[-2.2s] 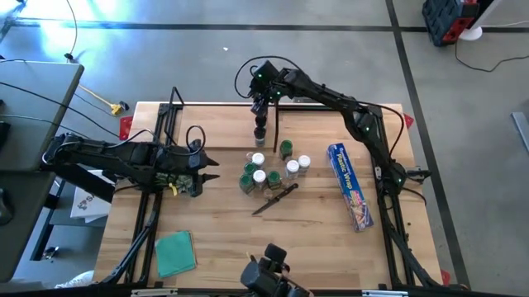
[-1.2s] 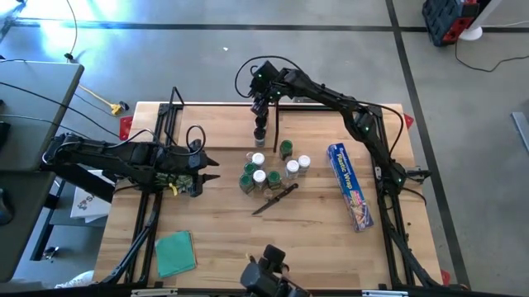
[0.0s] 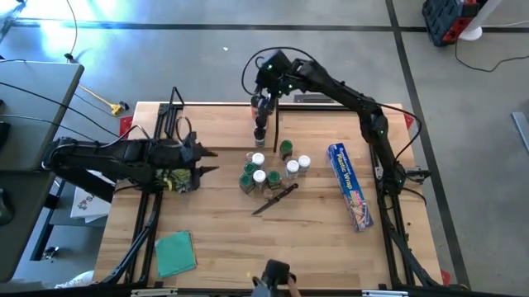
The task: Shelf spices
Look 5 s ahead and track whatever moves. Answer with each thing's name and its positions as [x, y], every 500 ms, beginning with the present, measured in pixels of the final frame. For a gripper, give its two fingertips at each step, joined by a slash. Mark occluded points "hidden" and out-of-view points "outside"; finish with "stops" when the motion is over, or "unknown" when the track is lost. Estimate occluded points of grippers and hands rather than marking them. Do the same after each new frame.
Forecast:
robot's left gripper: [219, 153]/[220, 163] [227, 117]/[233, 124] [235, 103]/[241, 109] [246, 104]/[251, 109] [249, 102]/[254, 108] [251, 103]/[256, 109] [245, 107]/[250, 114] [249, 123]/[253, 131] stops
robot's right gripper: [258, 104]/[262, 91] [266, 112]/[268, 98] [267, 115]/[269, 101] [266, 117]/[268, 103] [268, 113]/[269, 99] [267, 118]/[267, 104] [271, 116]/[270, 102] [268, 109]/[269, 94] [266, 110]/[267, 96] stops

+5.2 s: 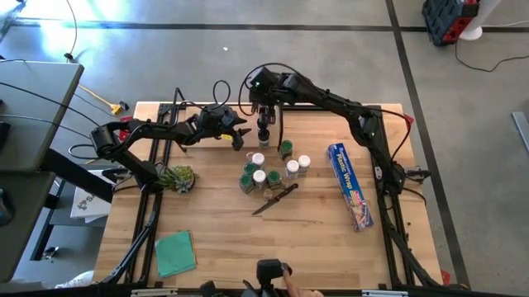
robot's left gripper: [247, 121]/[251, 129] [247, 121]/[251, 128] [247, 121]/[251, 128] [247, 123]/[250, 131] [253, 124]/[256, 131] [253, 122]/[257, 130] [246, 118]/[249, 127] [245, 120]/[248, 128] [245, 120]/[248, 128] [235, 128]/[236, 140] [226, 178]/[222, 191]
robot's right gripper: [260, 106]/[262, 92] [264, 97]/[267, 84] [265, 100]/[268, 87] [266, 99]/[268, 85] [265, 131]/[265, 116] [273, 148]/[274, 133] [261, 164]/[261, 150] [262, 153]/[263, 141] [263, 155]/[263, 142] [266, 168]/[267, 154] [272, 199]/[274, 185]

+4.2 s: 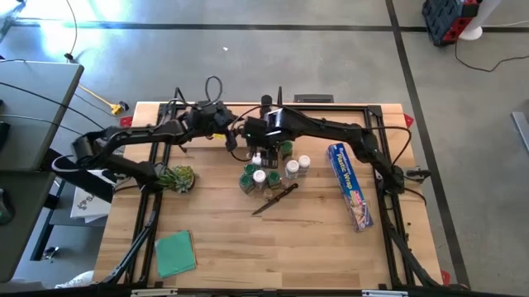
green-capped spice jar: [274, 181] hidden hidden hidden hidden hidden hidden hidden [226, 126] [220, 134] [223, 132]
green-capped spice jar: [246, 184] [246, 184] [246, 184] [246, 184] [246, 184] [246, 184] [244, 186] [240, 188] stops
robot's left gripper: [244, 119]/[247, 128] [230, 156]/[227, 168] [222, 182]/[218, 195] [214, 175]/[211, 188] [212, 174]/[210, 187] [212, 173]/[210, 185] [206, 170]/[204, 183] [201, 159]/[200, 171] [202, 139]/[205, 150] [202, 127]/[207, 133] [209, 126]/[214, 132]
robot's right gripper: [266, 153]/[267, 140] [263, 188]/[263, 173] [274, 196]/[276, 182] [272, 179]/[272, 166] [273, 187]/[272, 170] [275, 186]/[273, 172] [276, 179]/[275, 169] [243, 142]/[245, 131] [231, 131]/[231, 121] [226, 138]/[225, 127] [224, 137]/[223, 126]

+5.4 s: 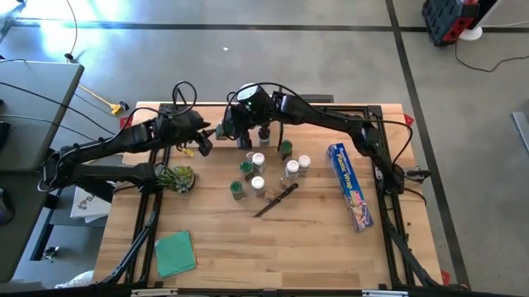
robot's left gripper: [211, 125]/[216, 130] [213, 123]/[218, 128] [192, 116]/[197, 122] [184, 118]/[188, 124] stops

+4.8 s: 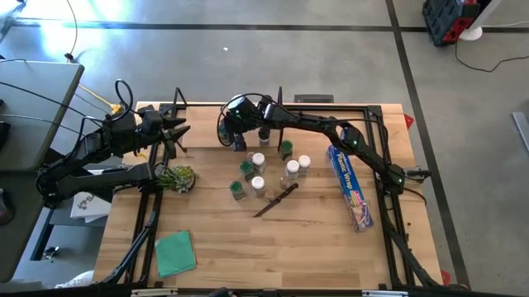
green-capped spice jar: [237, 191] [237, 191] [237, 191] [237, 191] [237, 191] [237, 191] hidden hidden hidden [218, 134] [222, 131]
robot's left gripper: [187, 120]/[190, 126] [187, 120]/[190, 126] [187, 120]/[190, 126] [186, 120]/[190, 126] [187, 120]/[190, 126] [190, 126]/[193, 133] [193, 133]/[194, 140] [193, 133]/[194, 141] [193, 133]/[194, 141] [199, 130]/[202, 137] [209, 125]/[212, 131]
robot's right gripper: [223, 139]/[221, 126] [222, 140]/[220, 127] [223, 139]/[221, 125] [222, 136]/[220, 121] [217, 132]/[216, 116] [229, 181]/[224, 164] [234, 197]/[229, 181] [237, 195]/[232, 180] [235, 189]/[233, 179] [221, 138]/[221, 126] [217, 140]/[215, 127]

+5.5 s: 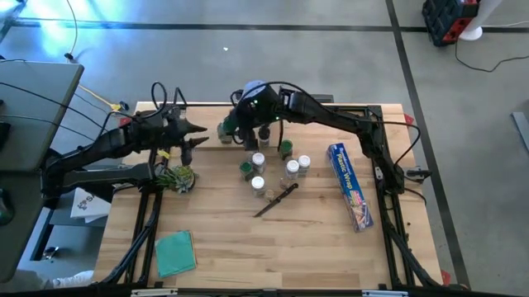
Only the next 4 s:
green-capped spice jar: [226, 128] [226, 125] [229, 97] [226, 102] [226, 113] [226, 118] stops
robot's left gripper: [208, 130]/[210, 138] [219, 133]/[220, 141] [203, 123]/[206, 131] stops
robot's right gripper: [226, 135]/[224, 123] [220, 138]/[217, 126] [223, 100]/[224, 89] [222, 104]/[224, 95] [222, 116]/[222, 108] [223, 120]/[224, 111] [222, 122]/[223, 110] [220, 116]/[221, 104] [231, 112]/[233, 99]

